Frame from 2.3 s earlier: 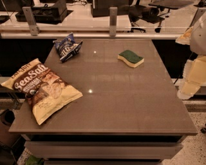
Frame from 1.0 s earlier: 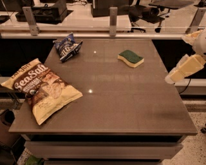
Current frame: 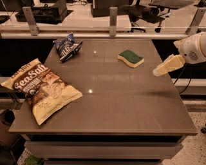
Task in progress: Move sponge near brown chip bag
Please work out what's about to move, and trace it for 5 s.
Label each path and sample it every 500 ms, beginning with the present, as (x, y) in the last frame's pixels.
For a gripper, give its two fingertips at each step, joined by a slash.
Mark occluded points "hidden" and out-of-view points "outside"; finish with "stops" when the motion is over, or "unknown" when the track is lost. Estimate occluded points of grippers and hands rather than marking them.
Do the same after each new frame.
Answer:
green and yellow sponge: (131, 59) (131, 59) (131, 59) (131, 59) (131, 59) (129, 58) (127, 58) (126, 57) (124, 57) stops
robot gripper: (155, 73)/(175, 43) (147, 72)/(167, 45) (139, 71)/(159, 47) (132, 70)/(152, 49) (127, 71)/(148, 51) (120, 70)/(142, 52) (119, 69)/(136, 53) (119, 66)/(133, 54) (120, 64)/(130, 55) stops

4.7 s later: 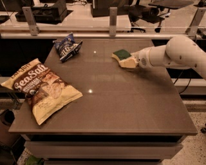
green and yellow sponge: (124, 57) (127, 56) (136, 50) (136, 56) (135, 61) (133, 69) (126, 83) (115, 92) (105, 98) (93, 99) (86, 100)
robot gripper: (120, 64)/(130, 55) (124, 62)/(133, 53) (134, 57)/(143, 47) (135, 63)/(142, 51) (136, 70)/(142, 55) (135, 79)/(139, 62) (128, 95)/(132, 74) (119, 104)/(121, 83) (109, 109)/(110, 88) (96, 110)/(99, 90) (89, 111)/(92, 90)

